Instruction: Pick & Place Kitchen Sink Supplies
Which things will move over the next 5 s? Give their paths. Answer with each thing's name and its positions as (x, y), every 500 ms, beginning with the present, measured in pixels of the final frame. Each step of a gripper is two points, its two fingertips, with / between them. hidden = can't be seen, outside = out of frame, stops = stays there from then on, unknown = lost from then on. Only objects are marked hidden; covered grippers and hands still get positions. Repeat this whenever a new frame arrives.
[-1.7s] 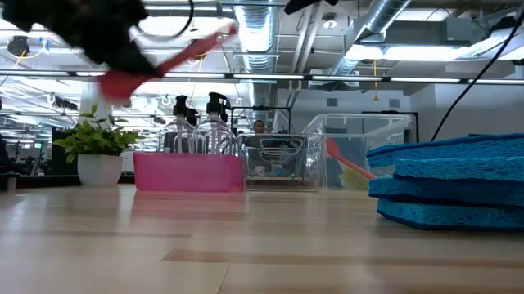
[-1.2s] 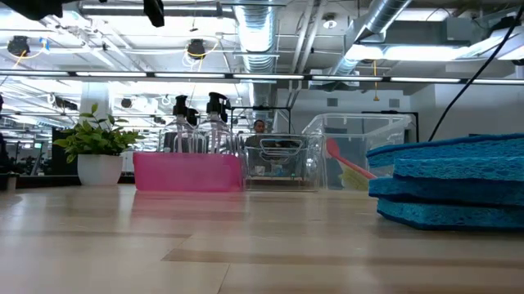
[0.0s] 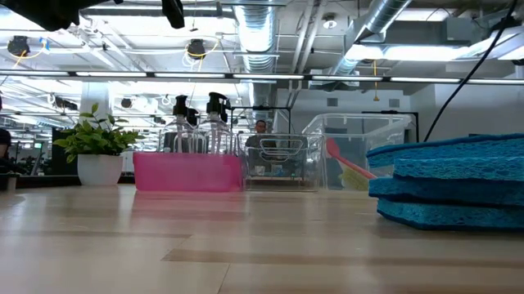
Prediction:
red dish brush: hidden hidden hidden (251, 17) (351, 49) (353, 88) (356, 131) (363, 165) stops
robot's left gripper: outside outside outside outside outside outside outside outside outside (217, 13)/outside (222, 8)/outside
robot's right gripper: outside outside outside outside (341, 36)/(341, 36) (341, 87)/(341, 87) (339, 109)/(343, 108) (344, 78)/(352, 77) outside outside outside

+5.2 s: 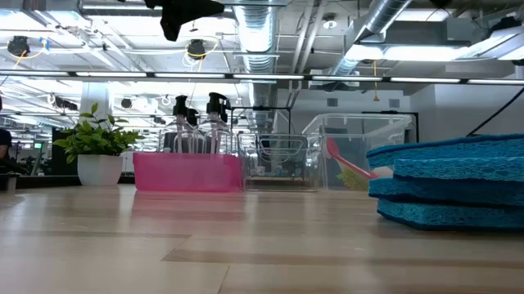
robot's left gripper: (225, 7)/outside (289, 24)/(290, 2) (327, 48)/(322, 24) (367, 59)/(375, 25) (384, 99)/(400, 72) (383, 112)/(393, 94) (393, 141)/(404, 126) (391, 162)/(401, 149) (392, 160)/(401, 149) (393, 145)/(402, 131) (354, 128)/(372, 95)
robot's right gripper: outside outside/(458, 12) outside/(479, 2) outside/(510, 7) outside outside outside outside outside outside outside

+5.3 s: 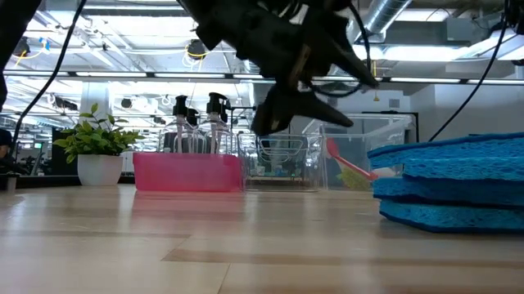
blue sponge: (458, 151) (458, 151) (458, 151) (458, 151) (459, 149) (459, 150) (458, 151) (460, 150) (463, 148) (468, 135) (474, 111)
robot's left gripper: (350, 124)/(373, 86) (346, 152)/(370, 114) (351, 155)/(373, 116) (362, 176)/(385, 134) (371, 162)/(392, 118) (371, 166)/(393, 124) (371, 174)/(393, 132) (382, 158)/(396, 129) (387, 148)/(391, 140) (395, 132)/(396, 129) (405, 104)/(406, 102)

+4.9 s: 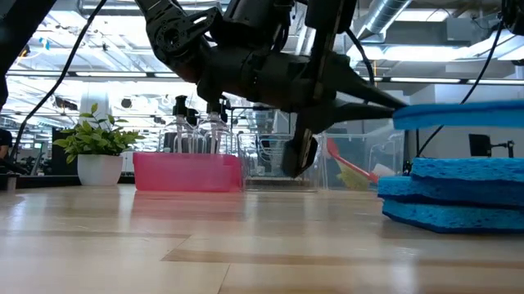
blue sponge: (473, 114) (475, 97) (472, 48) hidden hidden (280, 37) (263, 85) (264, 111) (266, 116) (267, 121) (265, 137)
robot's left gripper: (403, 111)/(405, 108) (407, 98)/(408, 96) (407, 57)/(407, 55) outside outside (266, 12)/(267, 11) (251, 65)/(251, 64) (257, 90)/(258, 90) (261, 101)/(262, 101) (269, 97)/(269, 97) (252, 121)/(252, 121)
robot's right gripper: outside outside outside outside outside outside outside outside outside outside/(482, 1) (467, 3)/(461, 15)

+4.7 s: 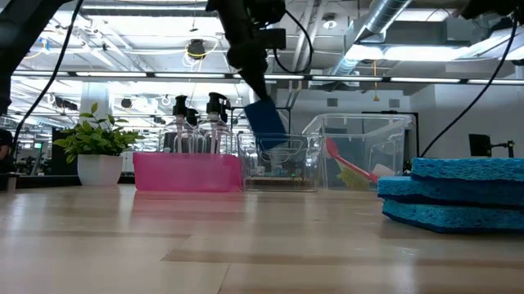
blue sponge: (265, 124) (265, 145) (265, 163) stops
robot's left gripper: (265, 101)/(265, 101) (253, 122)/(252, 122) (260, 120)/(258, 121) (257, 117)/(255, 120) (273, 82)/(275, 81) (284, 32)/(284, 23) (267, 27)/(269, 11) outside outside outside outside
robot's right gripper: outside/(472, 9) (462, 6)/(457, 18) (461, 6)/(456, 18) (461, 6)/(456, 18) outside/(455, 11) outside/(455, 10) (463, 19)/(451, 26) outside/(472, 4) outside/(514, 46) outside outside/(520, 141)

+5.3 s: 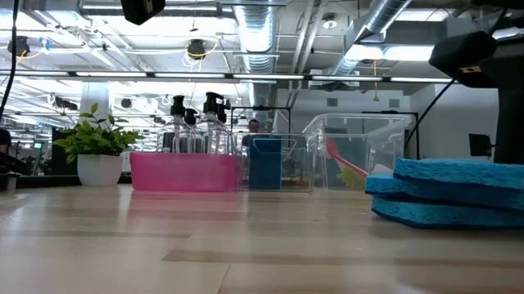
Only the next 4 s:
blue sponge: (463, 172) (448, 159) (429, 100) (398, 50) (355, 3) (338, 0) (316, 0) (298, 0) (291, 0)
robot's right gripper: outside/(522, 143) outside (484, 64)/(484, 64) (436, 28)/(436, 28) outside outside outside outside outside

